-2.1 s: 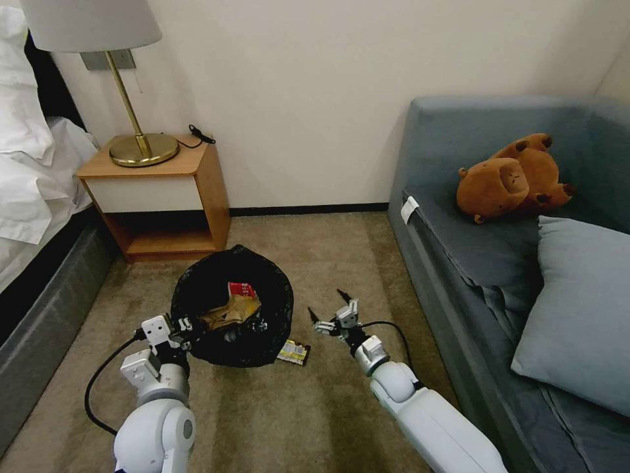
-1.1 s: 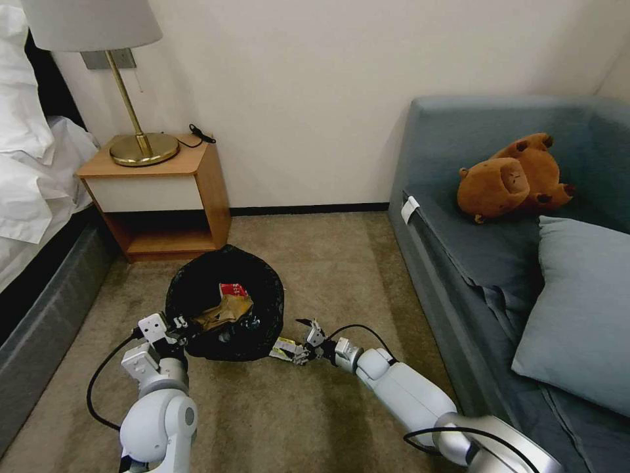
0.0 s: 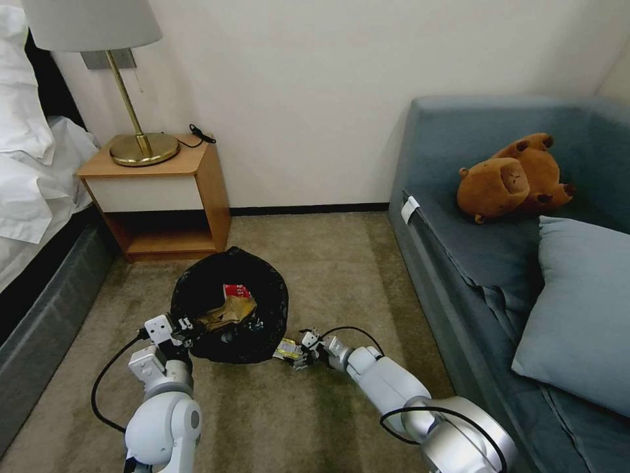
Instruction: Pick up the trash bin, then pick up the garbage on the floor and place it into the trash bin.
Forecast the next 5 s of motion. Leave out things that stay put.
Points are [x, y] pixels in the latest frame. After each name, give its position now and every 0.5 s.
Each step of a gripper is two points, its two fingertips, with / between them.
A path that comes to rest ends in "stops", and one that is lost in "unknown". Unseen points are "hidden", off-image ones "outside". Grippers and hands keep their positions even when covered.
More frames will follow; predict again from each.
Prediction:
yellow and white snack wrapper: [282, 349] [282, 349] [282, 349] [281, 349] [278, 350] [278, 355] [278, 350] [293, 338] [311, 325] [324, 304] [333, 277]
robot's right gripper: [301, 333]/[285, 359] [302, 343]/[286, 370] [305, 345]/[290, 371] [306, 346]/[293, 366] [302, 353]/[298, 359] [301, 354]/[301, 355] [301, 351]/[301, 351] [304, 348]/[304, 348] [333, 335]/[332, 335] [347, 314]/[347, 314] [353, 291]/[353, 291]

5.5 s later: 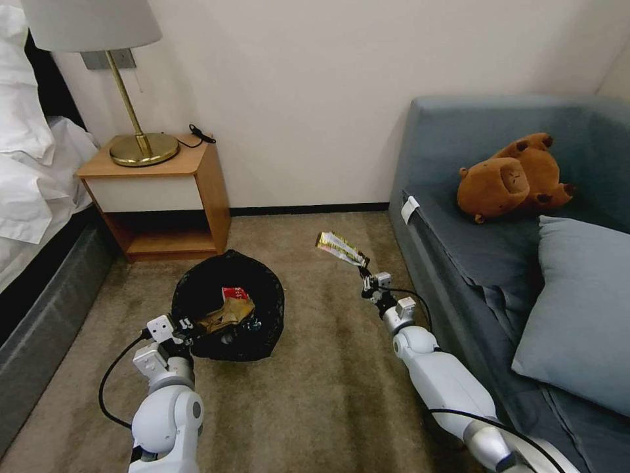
yellow and white snack wrapper: [343, 250] [297, 247] [252, 244] [223, 250] [219, 269] [218, 288] [235, 309] [247, 321] [251, 321] stops
robot's right gripper: [359, 265]/[359, 265] [329, 239]/[328, 239] [286, 239]/[286, 239] [245, 269]/[245, 269] [241, 292]/[241, 292] [241, 301]/[241, 301] [252, 298]/[235, 308] [261, 291]/[228, 310] [261, 273]/[227, 291] [266, 260]/[231, 276] [300, 239]/[264, 249]

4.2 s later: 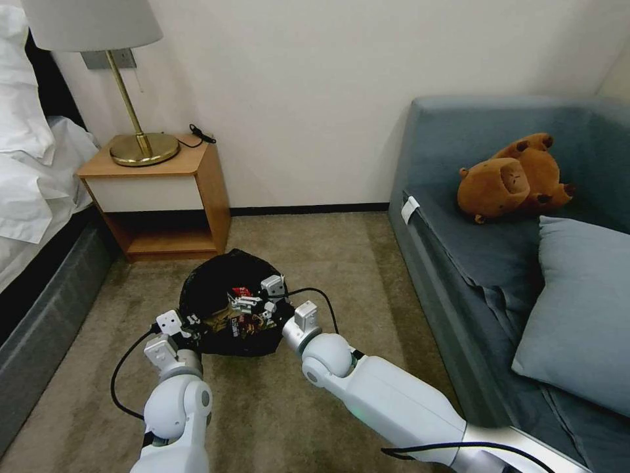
trash bin with black liner: [233, 304] [232, 304] [230, 303] [229, 305] [229, 305] [233, 302] [226, 301] [220, 300] [213, 300] [209, 299] [205, 299]
yellow and white snack wrapper: [252, 321] [254, 322] [252, 321] [251, 322] [251, 323] [255, 321] [249, 316] [242, 311] [236, 306] [232, 304] [228, 301]
robot's left gripper: [188, 311]/[189, 310] [187, 312]/[188, 311] [186, 312]/[186, 311] [184, 314]/[184, 313] [184, 314]/[184, 313] [188, 311]/[189, 311] [185, 313]/[185, 313] [179, 311]/[179, 310] [171, 313]/[171, 313] [169, 311]/[169, 311] [164, 311]/[165, 311]
robot's right gripper: [261, 269]/[226, 286] [276, 251]/[240, 264] [314, 236]/[278, 244] [347, 251]/[312, 256] [361, 258]/[326, 261] [361, 258]/[327, 262] [364, 265]/[330, 269] [365, 272]/[331, 277] [369, 277]/[334, 282] [373, 280]/[338, 286] [373, 280]/[338, 285]

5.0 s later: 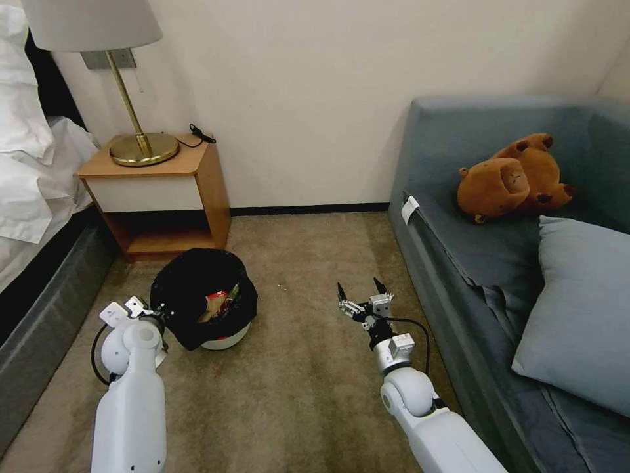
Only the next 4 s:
robot's left gripper: [164, 311]/[165, 311] [161, 317]/[170, 308] [153, 327]/[177, 302] [142, 307]/[173, 284] [156, 278]/[194, 265] [174, 278]/[213, 274] [191, 296]/[229, 295] stops
robot's right gripper: [373, 280]/[338, 285] [375, 281]/[340, 286] [375, 282]/[340, 287] [373, 282]/[339, 286] [380, 278]/[345, 282] [391, 274]/[355, 276] [395, 271]/[359, 273] stops

